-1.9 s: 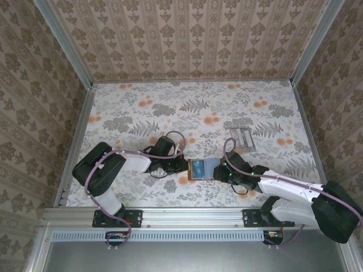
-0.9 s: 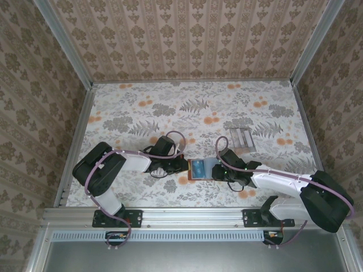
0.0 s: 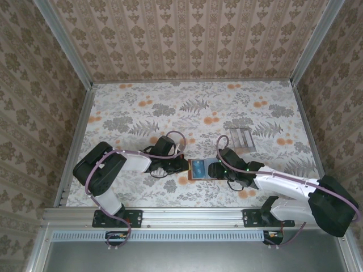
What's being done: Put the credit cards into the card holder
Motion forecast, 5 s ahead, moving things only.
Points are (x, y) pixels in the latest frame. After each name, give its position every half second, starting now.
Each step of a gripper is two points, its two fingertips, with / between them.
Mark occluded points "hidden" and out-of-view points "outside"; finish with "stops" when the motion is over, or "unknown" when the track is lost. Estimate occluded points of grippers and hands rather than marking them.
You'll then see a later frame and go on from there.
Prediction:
robot's left gripper: (189, 169)/(189, 169) (189, 169)/(189, 169) (189, 169)/(189, 169) (189, 169)/(189, 169) (189, 169)/(189, 169) (188, 168)/(193, 167) (187, 167)/(194, 165) (185, 168)/(190, 167) (180, 169)/(186, 168) (178, 170)/(184, 169) (175, 172)/(182, 171)
robot's right gripper: (210, 170)/(219, 170) (210, 173)/(217, 173) (205, 172)/(212, 172) (205, 169)/(211, 170) (205, 168)/(210, 169) (197, 171)/(204, 172) (201, 164)/(208, 165) (231, 134)/(245, 135) (236, 137)/(251, 136) (242, 135)/(254, 133) (248, 132)/(252, 131)

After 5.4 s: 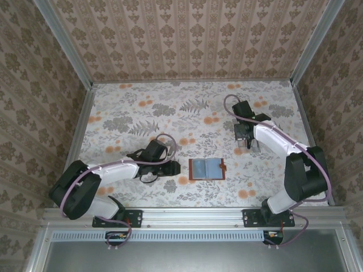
orange credit card: hidden hidden (213, 171) (213, 171) (212, 171) (211, 169) (210, 166) (206, 168) (205, 168) (200, 168) (199, 168)
robot's left gripper: (173, 171)/(179, 171) (173, 171)/(180, 171) (180, 171)/(187, 171) (184, 171)/(189, 171) (185, 172)/(190, 172) (186, 172)/(190, 171) (186, 172)/(190, 172) stops
robot's right gripper: (246, 133)/(247, 133) (240, 137)/(241, 137) (218, 165)/(218, 165) (215, 166)/(216, 166) (216, 166)/(216, 166) (215, 166)/(215, 167) (214, 163)/(214, 163) (211, 165)/(211, 165) (210, 165)/(210, 165) (205, 167)/(205, 167) (204, 167)/(205, 168)

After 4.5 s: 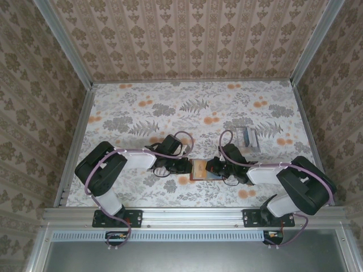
brown leather card holder: (208, 169) (207, 169) (208, 171) (207, 171) (205, 169) (203, 169) (202, 169) (200, 166) (202, 167) stops
orange credit card: (200, 168) (199, 168) (199, 169) (199, 169) (196, 169) (195, 168) (194, 169) (192, 164) hidden hidden hidden
robot's left gripper: (190, 172)/(192, 172) (189, 172)/(192, 172) (190, 172)/(190, 171) (190, 172)/(190, 172) (187, 170)/(187, 170) (185, 171)/(185, 171) (185, 172)/(185, 172) (185, 165)/(185, 165) (197, 164)/(201, 163) (205, 166)/(211, 164) (208, 166)/(209, 165)
robot's right gripper: (205, 167)/(206, 167) (204, 167)/(205, 167) (200, 167)/(206, 170) (197, 168)/(204, 170) (204, 169)/(214, 170) (215, 166)/(226, 166) (222, 167)/(225, 167) (213, 169)/(213, 169) (207, 170)/(208, 170) (216, 168)/(218, 169) (215, 166)/(222, 168)

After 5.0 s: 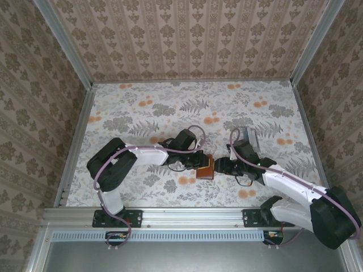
robot's left gripper: (208, 166)/(209, 165) (208, 165)/(208, 165) (203, 165)/(204, 165) (202, 166)/(203, 166) (202, 166)/(202, 166) (202, 166)/(202, 166) (201, 165)/(202, 165) (200, 165)/(200, 165) (199, 166)/(200, 165) stops
robot's right gripper: (215, 166)/(222, 168) (212, 163)/(216, 164) (214, 162)/(214, 162) (209, 164)/(209, 164) (208, 164)/(208, 164) (207, 164)/(207, 164) (206, 165)/(207, 165) (205, 165)/(205, 165) (203, 167)/(203, 167) (202, 168)/(203, 168) (204, 172)/(205, 172)

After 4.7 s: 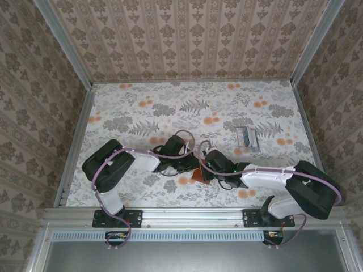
brown leather card holder: (203, 171) (201, 173) (199, 175) (197, 176) (202, 174) (206, 172) (208, 171) stops
robot's left gripper: (199, 167)/(199, 167) (200, 168)/(200, 168) (201, 169)/(202, 169) (193, 166)/(194, 165) (176, 155)/(177, 155) (167, 157)/(169, 156) (160, 155)/(165, 154) (158, 155)/(163, 154) (158, 155)/(163, 153) (158, 154)/(164, 153) (154, 150)/(166, 148)
robot's right gripper: (203, 169)/(204, 169) (204, 172)/(205, 172) (205, 176)/(205, 176) (198, 175)/(198, 175) (203, 170)/(207, 169) (212, 168)/(213, 168) (213, 172)/(214, 172) (211, 169)/(211, 169) (206, 169)/(207, 169) (208, 165)/(208, 165) (210, 166)/(210, 166)

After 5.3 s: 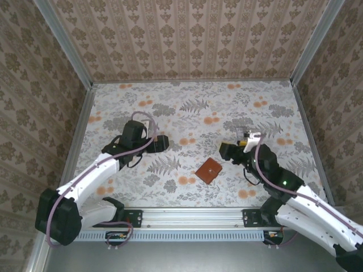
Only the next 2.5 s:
robot's left gripper: (148, 142)/(165, 141) (136, 131)/(156, 136) (111, 132)/(132, 133) (110, 131)/(130, 131) (110, 130)/(130, 130) (107, 129)/(127, 128)
robot's right gripper: (222, 143)/(237, 142) (243, 142)/(266, 141) (257, 140)/(277, 143) (253, 128)/(273, 131) (238, 127)/(257, 125) (241, 126)/(260, 125)

